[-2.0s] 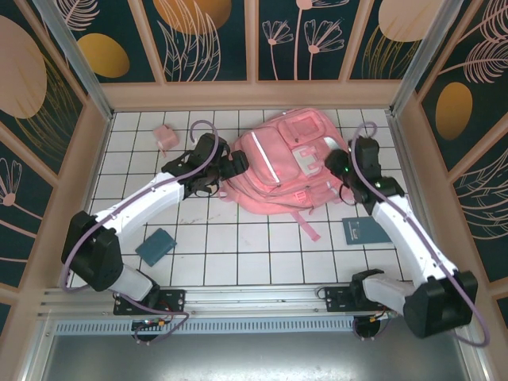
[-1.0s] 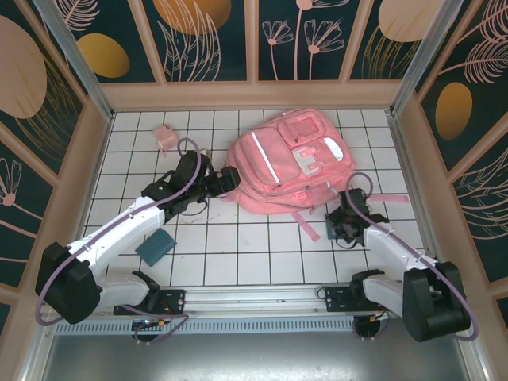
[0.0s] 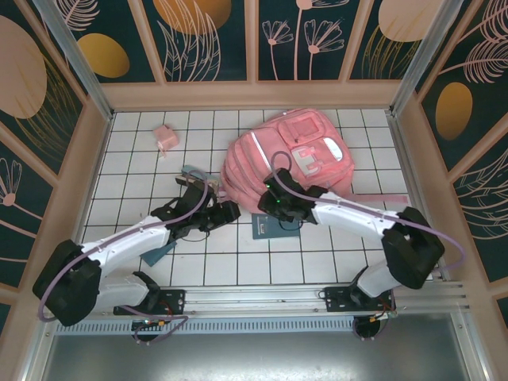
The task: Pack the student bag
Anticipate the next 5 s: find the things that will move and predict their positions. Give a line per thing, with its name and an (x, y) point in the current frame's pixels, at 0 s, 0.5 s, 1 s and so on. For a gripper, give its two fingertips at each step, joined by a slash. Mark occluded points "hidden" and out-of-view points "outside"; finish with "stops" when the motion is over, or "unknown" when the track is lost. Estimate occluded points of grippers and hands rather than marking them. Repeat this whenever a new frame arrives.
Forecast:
blue notebook: (276, 225) (276, 225) (273, 226) (271, 225) (272, 222) (276, 219) (279, 185) (275, 160) (272, 155) (271, 153) (269, 151)
robot's left gripper: (222, 219)/(237, 213) (239, 229)/(252, 223) (247, 230)/(255, 227) (248, 230)/(252, 228) (250, 230)/(255, 228) (245, 231)/(253, 229) (243, 185)/(260, 176) (254, 165)/(263, 155) (256, 151)/(256, 151) (251, 156)/(257, 147) (258, 152)/(262, 144)
robot's right gripper: (264, 205)/(273, 209) (292, 219)/(303, 223) (285, 220)/(295, 224) (283, 221)/(291, 225) (272, 223)/(277, 226) (282, 222)/(285, 223) (288, 190)/(289, 191) (283, 163)/(284, 164) (283, 160)/(284, 161) (280, 158)/(281, 159) (280, 155)/(280, 156)

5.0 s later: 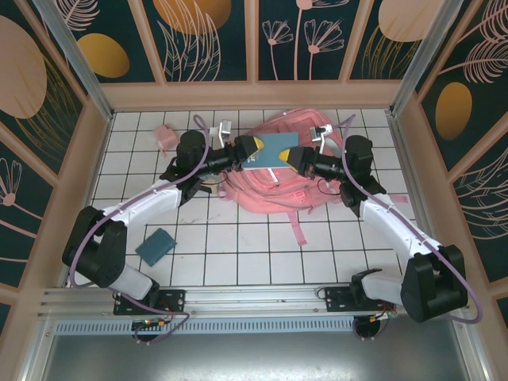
blue notebook: (269, 151) (265, 147) (213, 147) (197, 162) (199, 169) (222, 166) (254, 157) hidden hidden hidden hidden
robot's left gripper: (257, 154)/(262, 145) (256, 144)/(256, 142) (204, 144)/(205, 142) (188, 161)/(190, 158) (190, 167)/(192, 165) (213, 170)/(214, 168) (263, 150)/(264, 148) (301, 161)/(303, 159) (286, 162)/(303, 154) (250, 160)/(269, 152) (193, 172)/(209, 159)
robot's right gripper: (280, 155)/(280, 156) (279, 149)/(280, 152) (268, 143)/(278, 146) (247, 161)/(258, 159) (254, 161)/(254, 161) (282, 126)/(282, 126) (287, 125)/(288, 125) (293, 122)/(293, 122) (294, 121)/(294, 121) (288, 126)/(289, 126) (281, 131)/(281, 131)

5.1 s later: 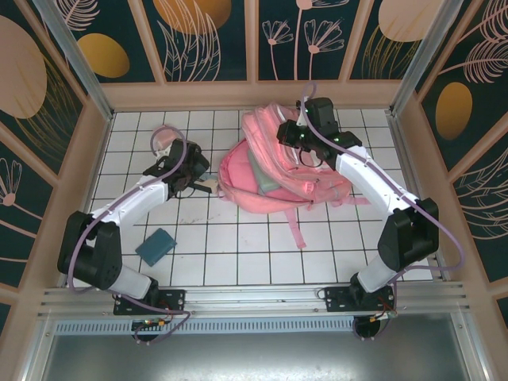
blue and cream stapler: (198, 179) (199, 179) (199, 179) (207, 169) (230, 162) (246, 172) (250, 171) (256, 174) stops
small teal wallet: (156, 247) (156, 247) (156, 247) (156, 247) (156, 247) (156, 247) (156, 247) (156, 247) (158, 245) (168, 233) (179, 222)
robot's left gripper: (187, 176)/(201, 163) (187, 185)/(195, 176) (192, 182)/(193, 180) (194, 168)/(195, 167) (227, 154)/(229, 153) (236, 173)/(238, 172) (244, 172)/(247, 170) (236, 172)/(246, 167) (184, 187)/(195, 180) (159, 237)/(165, 230) (182, 221)/(187, 215)
robot's right gripper: (279, 132)/(280, 132) (279, 132)/(279, 132) (279, 133)/(279, 133) (279, 133)/(279, 133) (279, 132)/(279, 133) (279, 132)/(279, 132) (279, 132)/(279, 132) (279, 132)/(279, 132) (274, 139)/(274, 139) (270, 143)/(271, 143) (271, 143)/(271, 143)

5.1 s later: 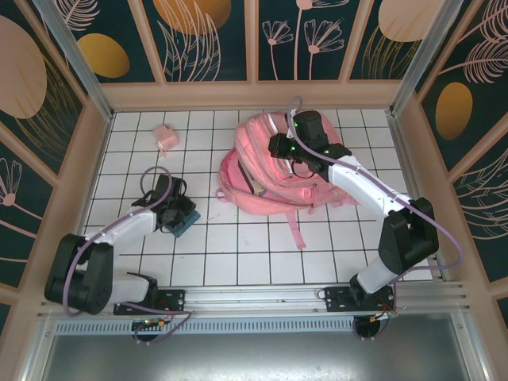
pink backpack: (286, 164) (286, 164) (286, 164) (286, 166) (286, 167) (286, 167) (286, 167) (290, 167) (295, 168) stops
blue and cream stapler: (254, 176) (254, 176) (254, 178) (254, 181) (254, 182) (254, 182) (254, 182) (256, 182) (261, 184) stops
small teal wallet: (181, 220) (181, 219) (185, 220) (199, 222) (202, 222) (202, 222) (202, 220) (214, 202) (242, 170) (262, 167) (271, 171)
robot's left gripper: (186, 213)/(191, 208) (182, 192)/(191, 186) (170, 216)/(186, 208) (186, 222)/(201, 210) (184, 220)/(202, 212) (201, 220)/(214, 219) (202, 222)/(212, 222) (212, 206)/(212, 206) (246, 166)/(247, 166) (278, 156)/(278, 156) (274, 170)/(283, 163)
robot's right gripper: (271, 143)/(271, 144) (271, 143)/(272, 143) (272, 144)/(272, 144) (273, 147)/(274, 147) (273, 147)/(274, 147) (273, 147)/(274, 147) (273, 148)/(273, 148) (278, 144)/(278, 144) (295, 139)/(295, 139) stops

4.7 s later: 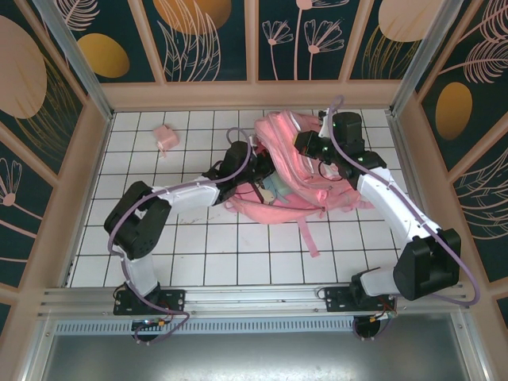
pink pencil sharpener: (165, 138) (165, 138) (165, 138) (165, 138) (165, 138) (166, 138) (167, 139) (168, 139) (181, 143) (243, 173) (282, 195)
robot's left gripper: (279, 161)/(280, 160) (267, 173)/(279, 165) (223, 160)/(245, 151) (166, 143)/(187, 132) (149, 129)/(169, 118) (154, 134)/(171, 125) (153, 138)/(171, 131) (157, 138)/(171, 133) (170, 136)/(185, 130) (238, 164)/(253, 164) (280, 184)/(295, 188)

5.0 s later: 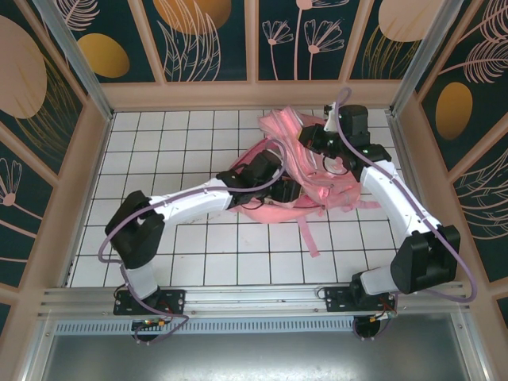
pink backpack: (297, 167) (297, 167) (297, 167) (296, 168) (295, 170) (295, 171) (295, 171) (291, 168) (275, 157) stops
robot's left gripper: (281, 185)/(296, 189) (279, 184)/(295, 188) (279, 185)/(296, 189) (260, 179)/(288, 183) (224, 183)/(250, 179) (219, 169)/(245, 166) (240, 140)/(258, 139) (239, 166)/(240, 166) (256, 207)/(256, 207) (229, 160)/(239, 158) (195, 155)/(218, 146)
robot's right gripper: (300, 135)/(300, 135) (301, 136)/(301, 136) (300, 137)/(300, 137) (299, 138)/(300, 138) (273, 156)/(281, 159) (286, 173)/(295, 176) (299, 200)/(306, 204) (309, 196)/(315, 200) (310, 165)/(317, 168) (287, 150)/(295, 152) (244, 160)/(250, 161)

